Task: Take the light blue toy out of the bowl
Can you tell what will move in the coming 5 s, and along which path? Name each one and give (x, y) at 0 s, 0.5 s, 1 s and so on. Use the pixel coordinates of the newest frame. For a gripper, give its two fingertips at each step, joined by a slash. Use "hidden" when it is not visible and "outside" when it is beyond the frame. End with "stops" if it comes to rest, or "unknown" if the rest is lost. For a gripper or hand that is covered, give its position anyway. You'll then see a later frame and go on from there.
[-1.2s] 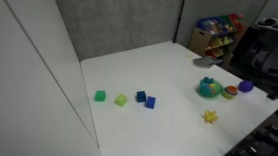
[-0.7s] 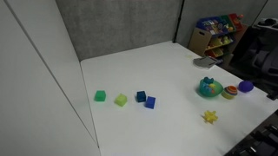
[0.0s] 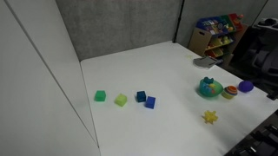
light blue toy: (207, 88) (207, 88) (207, 88) (207, 88) (207, 88) (205, 86) (202, 83) (202, 81) (206, 96) (207, 99) (207, 99)
dark teal toy: (208, 81) (208, 81) (208, 81) (208, 81) (208, 81) (205, 79) (203, 79) stops
gripper: outside (269, 55)/(257, 60) (248, 64)/(237, 68) (231, 74)/(220, 78) (220, 85)/(210, 88) (214, 89)/(208, 91) (212, 87)/(209, 88) (213, 82)/(210, 83) (221, 90)/(217, 92) (229, 88)/(220, 93) (232, 85)/(223, 90)

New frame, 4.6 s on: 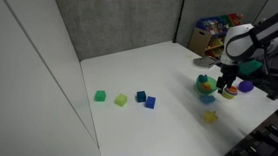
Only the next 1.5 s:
gripper: (229, 88)/(221, 93) (233, 83)/(223, 88) (241, 69)/(230, 74) (258, 51)/(245, 55)

